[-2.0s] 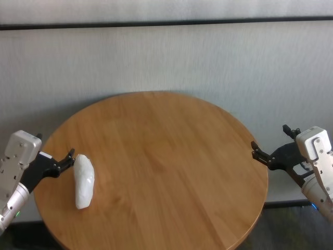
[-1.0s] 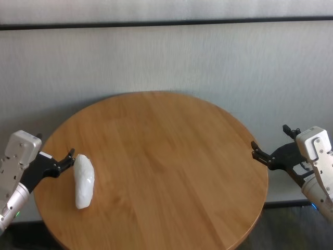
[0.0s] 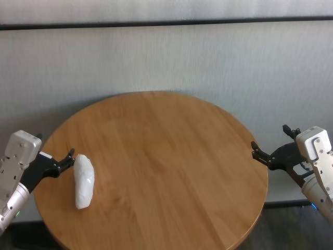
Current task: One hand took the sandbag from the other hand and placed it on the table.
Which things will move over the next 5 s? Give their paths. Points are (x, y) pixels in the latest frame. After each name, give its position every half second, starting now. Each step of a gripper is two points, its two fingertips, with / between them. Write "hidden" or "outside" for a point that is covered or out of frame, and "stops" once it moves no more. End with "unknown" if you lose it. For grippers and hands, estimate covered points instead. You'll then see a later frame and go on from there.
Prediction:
robot's left gripper: (42, 129)/(72, 144) (47, 131)/(76, 147) (54, 133)/(82, 150) (57, 135)/(85, 150) (60, 145)/(88, 157) (60, 155)/(88, 165) (63, 162)/(92, 169) (66, 169)/(95, 175) (70, 175)/(99, 181) (70, 178)/(99, 184) (70, 179)/(98, 185)

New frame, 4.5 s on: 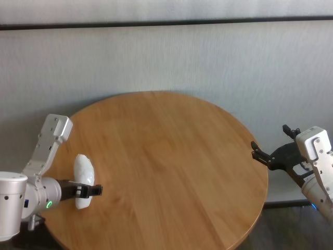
robot's left gripper: (70, 178)/(99, 184) (70, 179)/(98, 185) (70, 179)/(98, 184) (68, 179)/(96, 184) (68, 179)/(96, 183) (70, 180)/(98, 185) (71, 180)/(98, 185) (72, 181)/(97, 185) (76, 181)/(93, 184) (78, 182)/(90, 184) (79, 182)/(89, 183)

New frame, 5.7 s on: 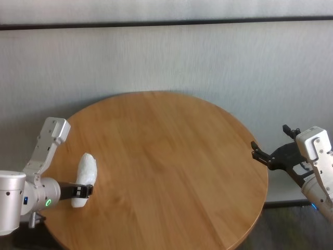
white sandbag: (85, 180) (85, 180) (85, 180) (90, 171) (95, 162) (98, 150) (105, 145) (112, 141) (116, 138) (118, 137) (119, 137)
robot's left gripper: (79, 182)/(89, 183) (79, 182)/(89, 183) (79, 182)/(89, 183) (81, 177)/(91, 179) (88, 165)/(97, 166) (92, 154)/(102, 156) (98, 148)/(108, 150) (106, 143)/(115, 146) (111, 141)/(120, 144) (112, 139)/(121, 143) (113, 139)/(122, 143)

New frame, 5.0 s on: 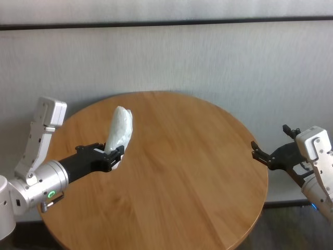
white sandbag: (119, 137) (123, 137) (129, 137) (139, 132) (150, 128) (159, 124) (163, 124) (167, 124) (173, 125) (177, 128) (180, 134)
robot's left gripper: (113, 139)/(122, 143) (117, 139)/(126, 143) (123, 137)/(132, 142) (133, 133)/(142, 138) (144, 129)/(153, 134) (153, 126)/(162, 131) (157, 125)/(166, 131) (161, 125)/(169, 131) (166, 127)/(174, 133) (171, 130)/(179, 137) (173, 135)/(181, 143)

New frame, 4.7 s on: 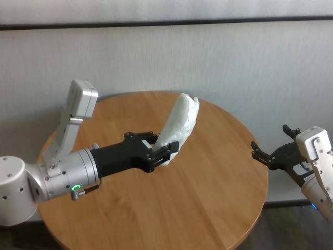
white sandbag: (178, 129) (181, 136) stops
robot's right gripper: (252, 144)/(280, 130) (252, 144)/(280, 130) (252, 144)/(280, 130) (252, 144)/(280, 130) (252, 144)/(280, 130) (252, 144)/(280, 130) (252, 144)/(280, 130) (251, 144)/(279, 129) (248, 144)/(276, 128) (247, 140)/(275, 125) (246, 139)/(274, 124)

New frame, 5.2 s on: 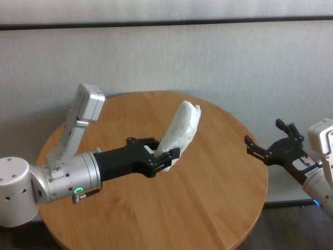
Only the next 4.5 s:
robot's right gripper: (245, 138)/(273, 124) (242, 135)/(270, 121) (237, 135)/(264, 122) (235, 134)/(259, 125) (236, 128)/(257, 123) (233, 126)/(252, 123) (230, 124)/(247, 123) (226, 119)/(240, 122) (220, 116)/(232, 121) (212, 115)/(223, 121)

